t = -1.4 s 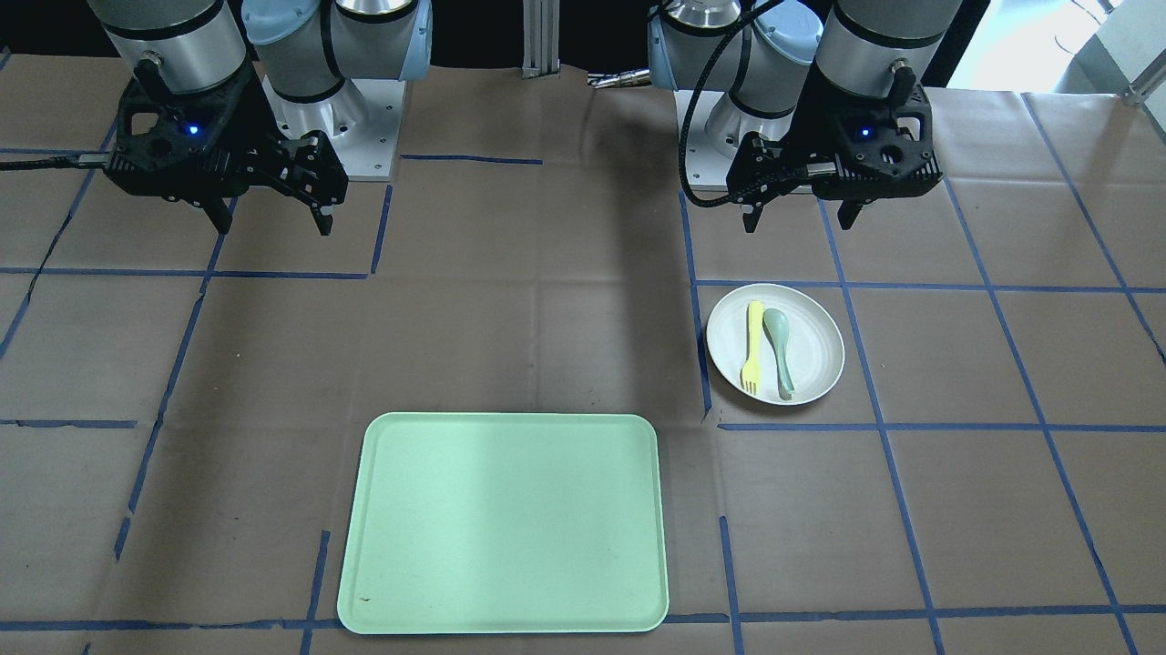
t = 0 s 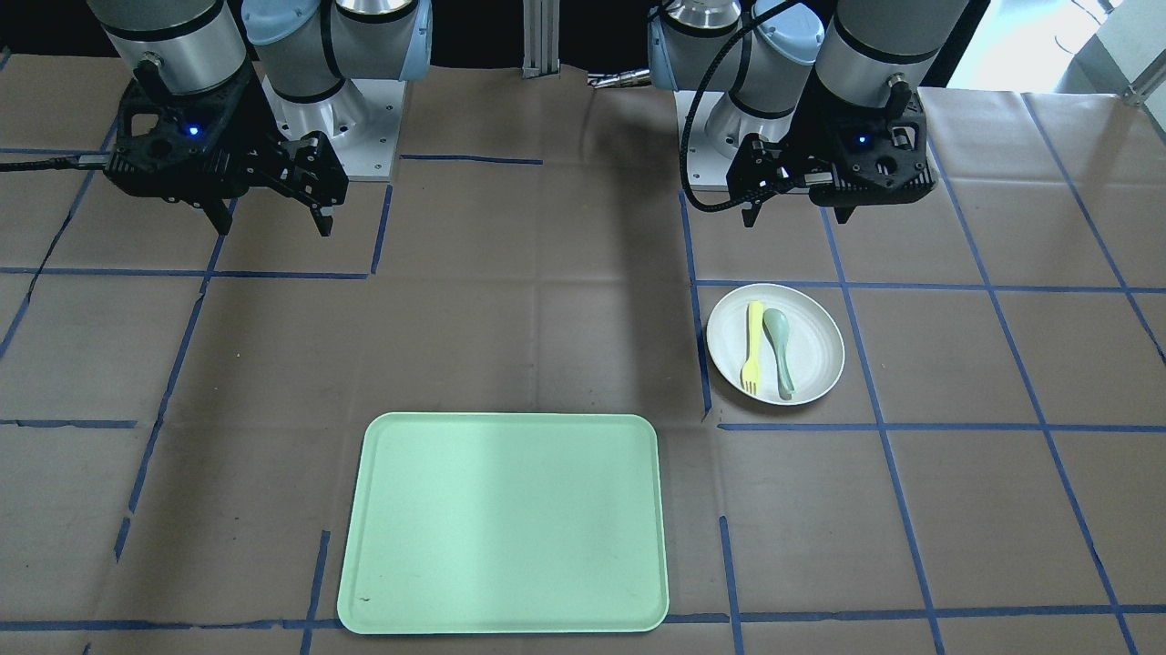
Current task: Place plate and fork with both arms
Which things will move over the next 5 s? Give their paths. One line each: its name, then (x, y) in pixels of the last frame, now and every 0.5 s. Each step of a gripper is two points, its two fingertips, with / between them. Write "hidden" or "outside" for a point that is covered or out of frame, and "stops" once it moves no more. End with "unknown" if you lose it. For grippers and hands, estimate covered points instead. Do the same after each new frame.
white plate: (774, 344) (774, 344) (774, 344) (774, 344) (774, 344) (774, 344) (774, 344) (774, 344) (773, 344) (770, 347) (726, 375)
yellow fork: (752, 346) (752, 346) (752, 346) (752, 346) (752, 346) (752, 346) (752, 346) (752, 346) (752, 347) (748, 351) (705, 380)
grey-green spoon: (780, 349) (780, 349) (780, 349) (780, 349) (780, 349) (780, 349) (780, 349) (780, 349) (779, 350) (774, 353) (732, 381)
robot's left gripper: (834, 219)/(751, 222) (868, 234)/(789, 232) (898, 277)/(833, 264) (898, 331)/(843, 320) (872, 350)/(825, 335) (851, 348)/(812, 332) (844, 345)/(813, 333) (834, 346)/(814, 338) (828, 345)/(824, 344) (827, 345)/(825, 344) (795, 352)/(793, 351)

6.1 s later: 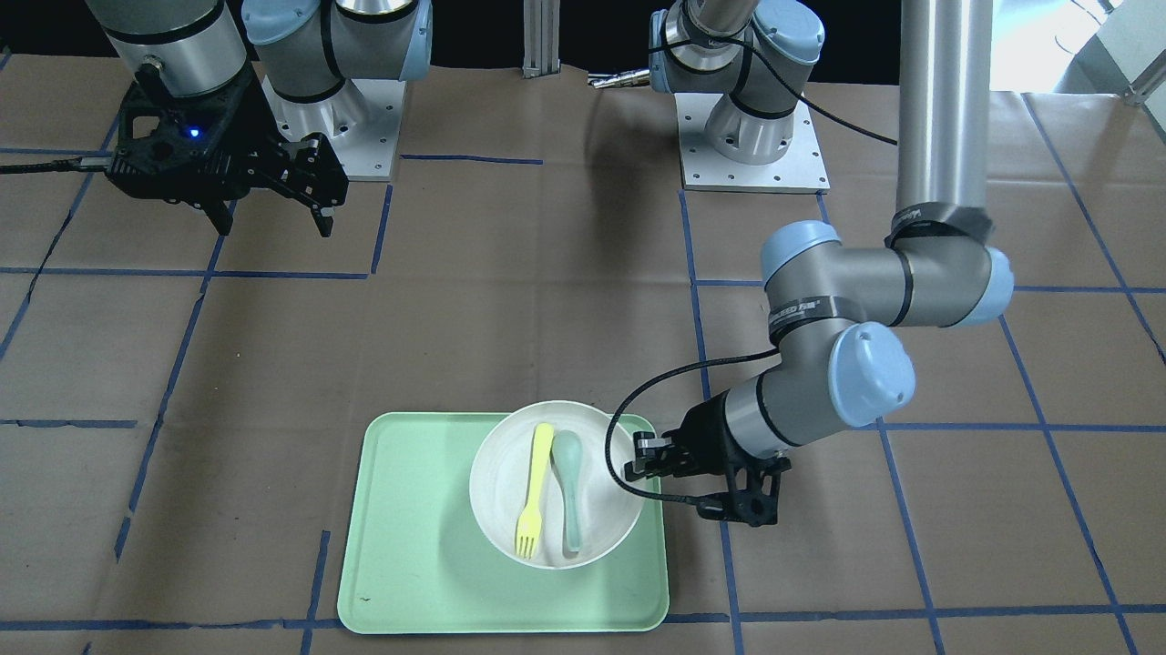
white plate: (556, 484) (526, 509) (516, 526) stops
yellow fork: (536, 489) (508, 514) (497, 529) stops
grey-green spoon: (568, 488) (540, 513) (530, 529) stops
robot's left gripper: (631, 471)/(628, 471) (591, 504)/(588, 504) (591, 516)/(587, 516) (605, 512)/(567, 510) (664, 440)/(597, 431) (760, 301)/(681, 287) (810, 194)/(729, 175) (807, 161)/(728, 145) (806, 153)/(727, 139) (826, 152)/(746, 142) (829, 144)/(750, 143)
robot's right gripper: (326, 234)/(234, 233) (326, 234)/(234, 233) (326, 234)/(234, 233) (326, 234)/(234, 233) (326, 234)/(233, 233) (323, 239)/(230, 237) (326, 260)/(231, 259) (387, 322)/(291, 323) (493, 412)/(405, 407) (519, 465)/(442, 459) (516, 508)/(460, 503)

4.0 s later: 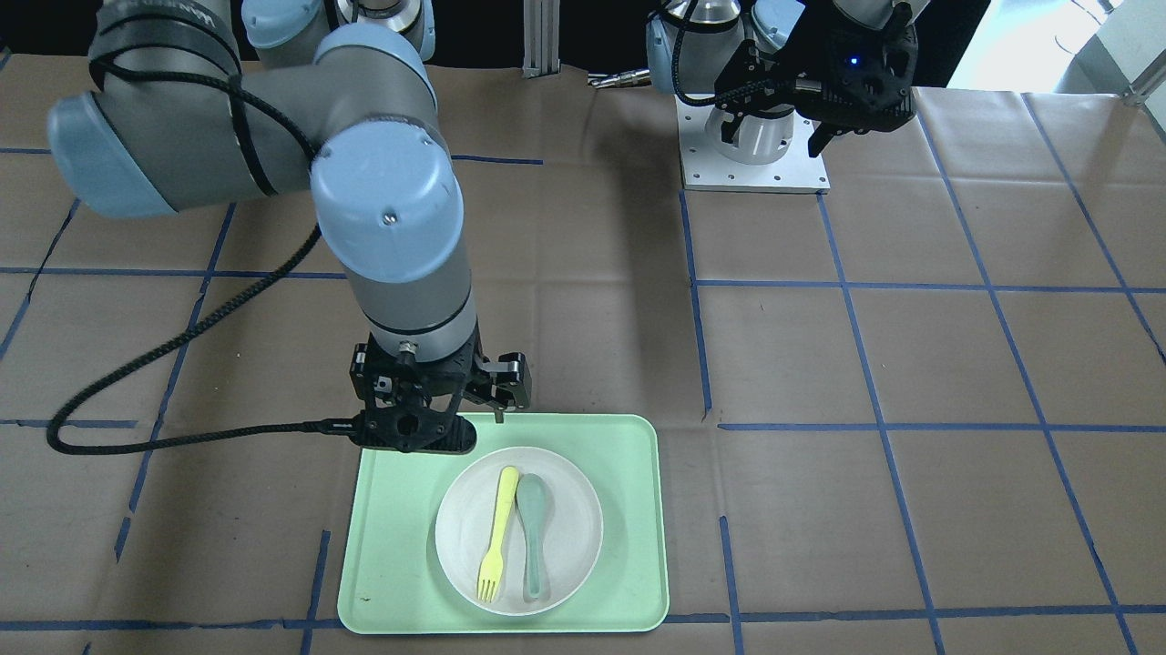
yellow fork: (499, 533) (499, 533) (499, 533) (499, 533) (499, 533) (499, 533) (499, 533) (496, 533) (482, 531) (439, 525) (397, 519)
robot's left gripper: (806, 153)/(727, 139) (826, 152)/(746, 142) (829, 144)/(750, 143) (824, 143)/(745, 145) (821, 131)/(741, 131) (823, 122)/(743, 122) stops
robot's right gripper: (493, 412)/(405, 407) (519, 465)/(442, 459) (516, 508)/(460, 503) (513, 526)/(474, 523) (514, 530)/(479, 527) (514, 530)/(480, 527) (511, 532)/(484, 529) (504, 532)/(491, 531) (503, 524)/(490, 523) (480, 511)/(466, 510) (409, 510)/(395, 510)

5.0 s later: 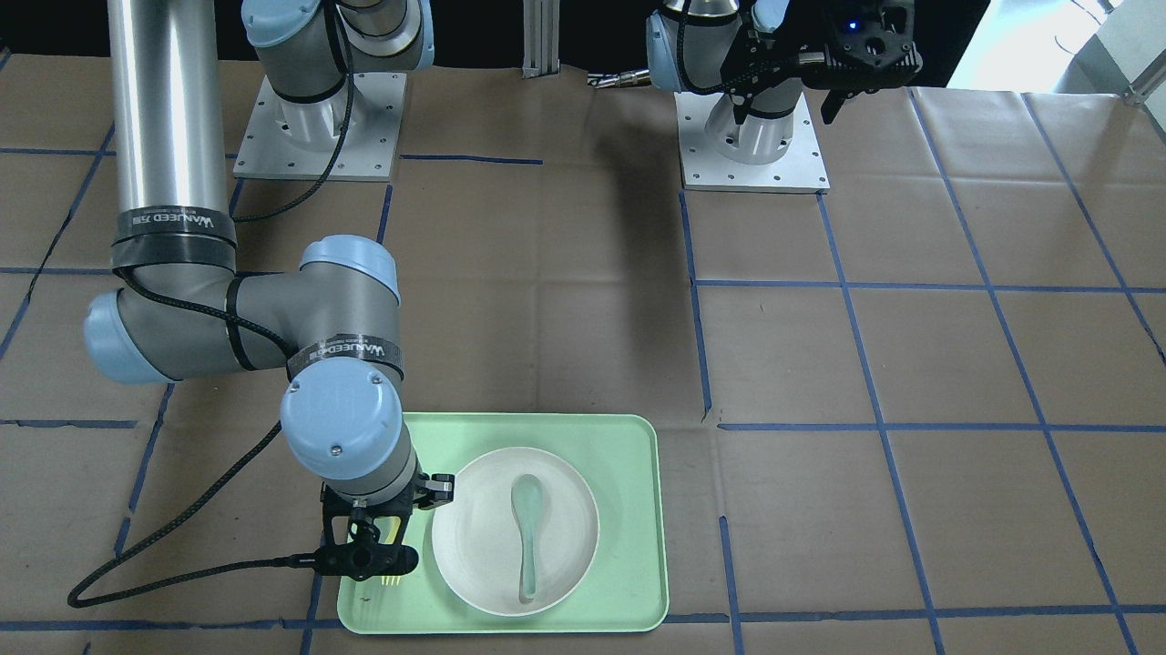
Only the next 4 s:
robot's right gripper: (409, 510)/(395, 510) (386, 506)/(372, 506) (395, 521)/(382, 521) (405, 523)/(366, 522) (410, 513)/(333, 512) (380, 443)/(293, 443) (326, 311)/(229, 310) (313, 236)/(217, 233) (319, 225)/(224, 220)

